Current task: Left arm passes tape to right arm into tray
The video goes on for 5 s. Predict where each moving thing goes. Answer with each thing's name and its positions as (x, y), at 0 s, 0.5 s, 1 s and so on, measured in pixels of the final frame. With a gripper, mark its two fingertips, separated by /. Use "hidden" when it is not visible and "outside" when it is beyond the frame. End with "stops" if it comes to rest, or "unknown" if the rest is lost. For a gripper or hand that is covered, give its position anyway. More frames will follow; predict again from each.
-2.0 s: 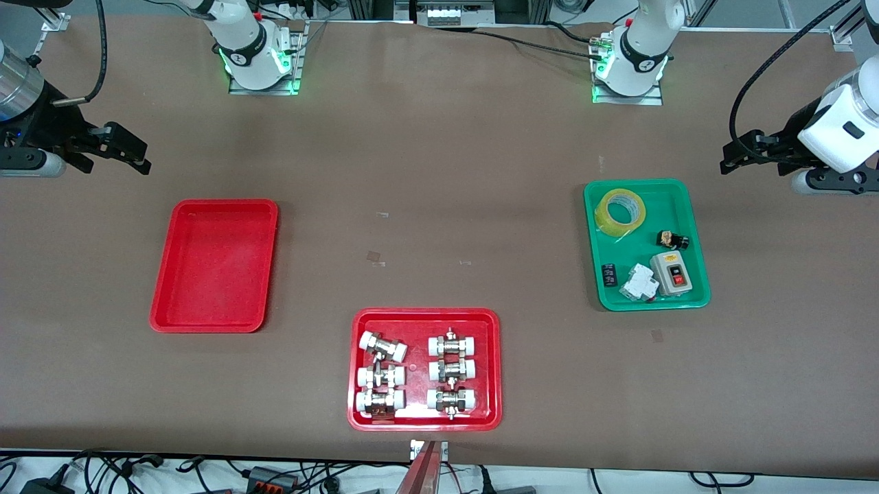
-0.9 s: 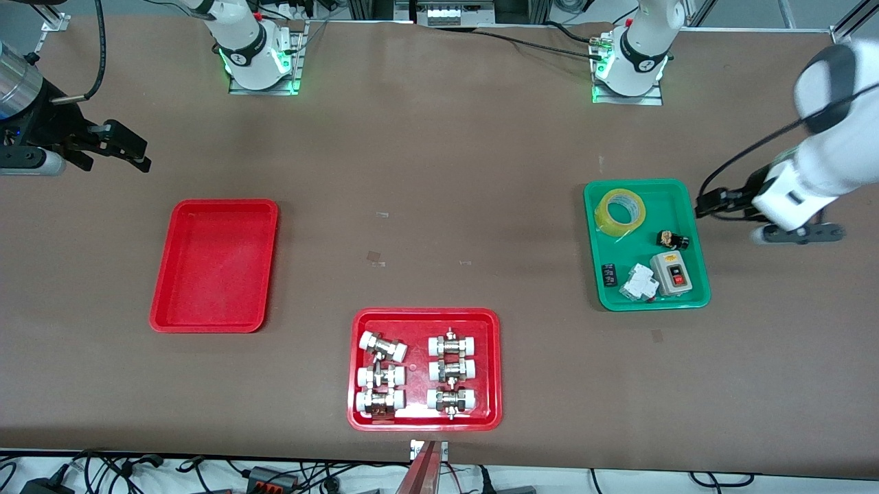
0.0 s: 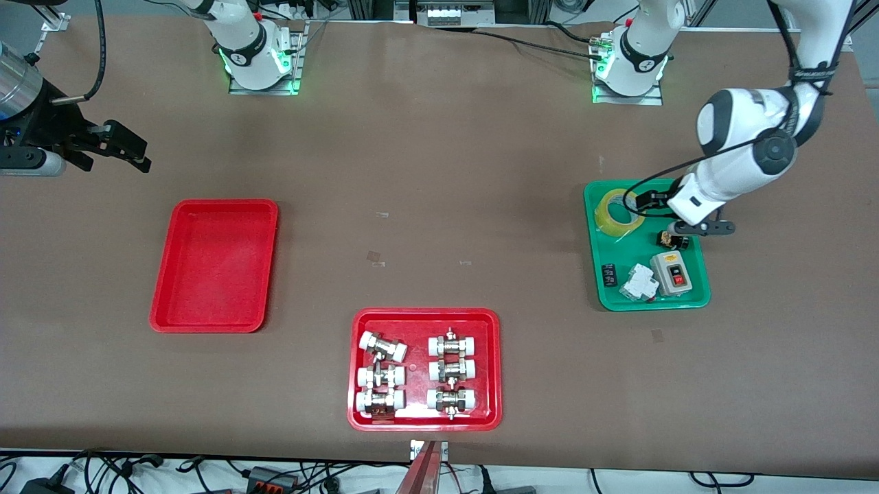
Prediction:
yellow tape roll: (619, 211) (619, 211) (619, 211) (622, 210) (617, 213) (595, 218) (544, 226) (501, 228) (461, 228) (430, 223) (403, 236)
robot's left gripper: (639, 210)/(675, 210) (626, 216)/(660, 216) (628, 215)/(651, 215) (635, 212)/(643, 212) (642, 209)/(650, 210) (622, 212)/(633, 212) (551, 219)/(561, 218) (514, 225)/(523, 222) (475, 222)/(484, 219) (445, 215)/(453, 211) (412, 225)/(419, 220)
robot's right gripper: (92, 166)/(146, 168) (92, 166)/(145, 168) (92, 166)/(145, 168) (92, 166)/(145, 168) (92, 166)/(146, 168) (93, 167)/(146, 168) (101, 169)/(154, 170) (131, 172)/(180, 172) (189, 174)/(228, 169) (280, 216)/(307, 210) (350, 244)/(379, 237)

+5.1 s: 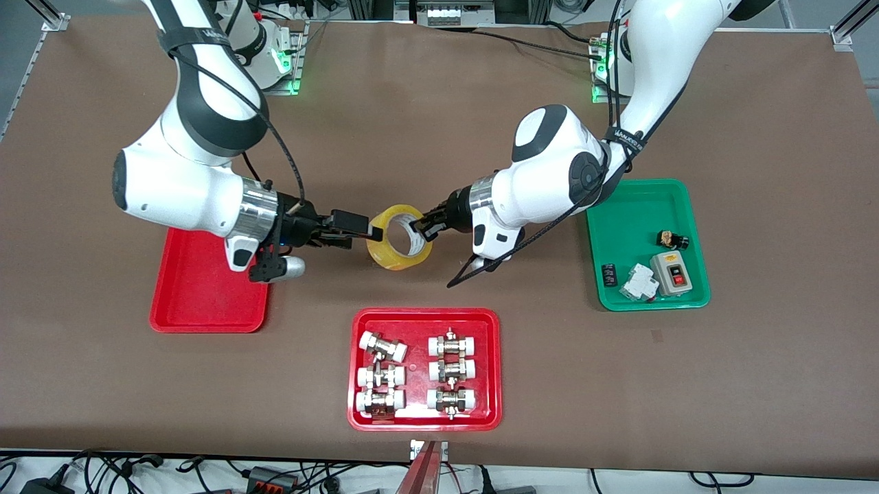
yellow tape roll: (400, 237) (400, 243) (401, 246) (400, 248) (337, 256) (248, 238) (226, 233) (220, 242) (214, 252) stops
robot's left gripper: (411, 227)/(417, 221) (411, 233)/(417, 227) (412, 235)/(418, 229) (411, 248)/(428, 233) (531, 268)/(561, 242) (684, 221)/(730, 222) (681, 193)/(731, 198) (698, 200)/(749, 203) (718, 185)/(774, 186) (729, 181)/(780, 179) (732, 184)/(785, 183)
robot's right gripper: (353, 244)/(382, 237) (363, 247)/(392, 239) (374, 247)/(391, 241) (372, 250)/(390, 244) (304, 258)/(319, 254) (222, 245)/(231, 237) (206, 240)/(212, 230) (204, 252)/(214, 235) (182, 277)/(201, 248) (142, 273)/(176, 245) (121, 205)/(174, 194)

